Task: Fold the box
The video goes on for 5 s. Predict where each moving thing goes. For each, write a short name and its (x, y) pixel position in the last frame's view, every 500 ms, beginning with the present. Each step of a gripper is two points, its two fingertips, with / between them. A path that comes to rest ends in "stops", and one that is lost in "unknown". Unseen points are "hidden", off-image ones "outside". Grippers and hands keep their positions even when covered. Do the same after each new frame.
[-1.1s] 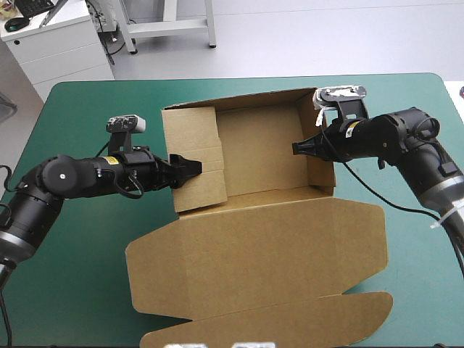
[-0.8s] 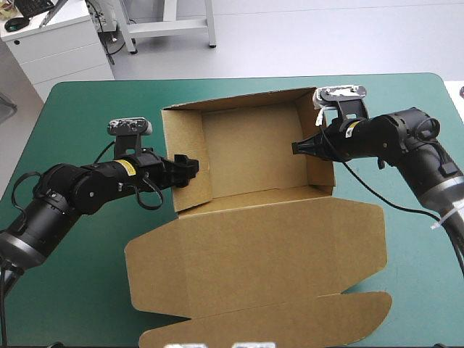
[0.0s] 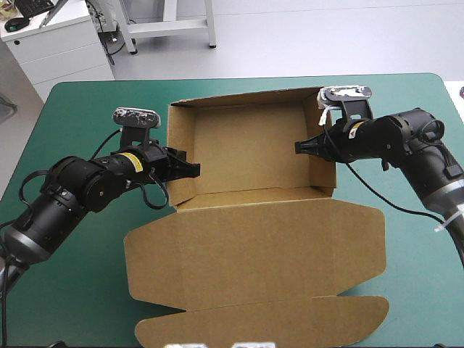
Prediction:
brown cardboard box: (255, 225) (252, 236) (259, 243) (267, 244) (270, 242) (267, 244) (267, 244) (267, 244) (270, 242) (281, 236) (354, 197)
left gripper: (186, 154)/(181, 159) (187, 158)/(182, 160) (195, 167)/(190, 169) (202, 180)/(187, 180) (209, 173)/(184, 174) (206, 153)/(184, 158) (170, 177)/(162, 191) (135, 201)/(140, 224) (104, 226)/(117, 259) (85, 256)/(95, 300) (82, 260)/(91, 306)
right gripper: (313, 144)/(319, 144) (312, 156)/(318, 156) (312, 165)/(318, 165) (303, 175)/(321, 173) (293, 170)/(324, 165) (292, 153)/(323, 147) (291, 161)/(321, 154) (289, 168)/(319, 160) (293, 171)/(318, 164) (311, 161)/(319, 159) (420, 138)/(426, 139)

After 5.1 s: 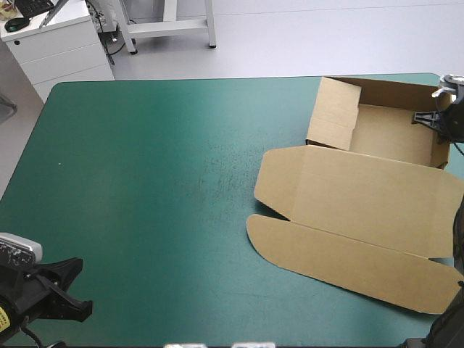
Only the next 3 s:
brown cardboard box: (366, 190) (374, 190) (381, 191) stops
left gripper: (82, 260)/(91, 306) (80, 258)/(90, 304) (79, 257)/(90, 302) (77, 259)/(87, 313) (78, 266)/(87, 329) (84, 274)/(93, 333) (83, 273)/(93, 333)
right gripper: (438, 135)/(444, 136) (421, 143)/(432, 143) (404, 151)/(420, 150) (387, 207)/(406, 187) (374, 285)/(397, 238) (379, 307)/(407, 259) (379, 307)/(407, 259)

